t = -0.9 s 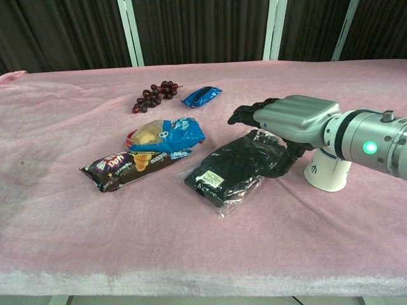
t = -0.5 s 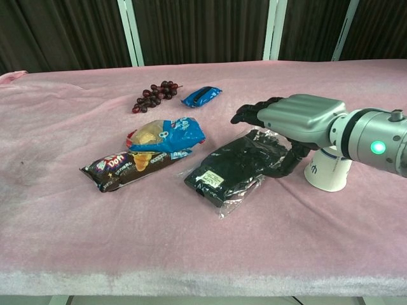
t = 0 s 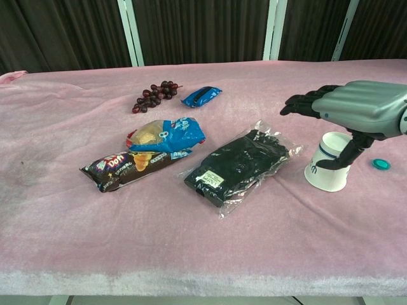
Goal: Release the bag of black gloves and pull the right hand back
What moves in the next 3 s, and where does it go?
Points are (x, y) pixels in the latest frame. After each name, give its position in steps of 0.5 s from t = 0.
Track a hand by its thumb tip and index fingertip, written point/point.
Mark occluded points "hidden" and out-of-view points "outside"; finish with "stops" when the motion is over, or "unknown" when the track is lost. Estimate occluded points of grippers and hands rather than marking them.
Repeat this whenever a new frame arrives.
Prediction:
white paper cup: (329, 163) (331, 162) (344, 155) (377, 134) (390, 151) (392, 155) (392, 155)
right robot hand: (317, 164)/(281, 114) (331, 168)/(313, 142) (345, 162)/(332, 139) (379, 141)/(366, 118) (393, 155)/(381, 134) (404, 150)/(374, 105) outside

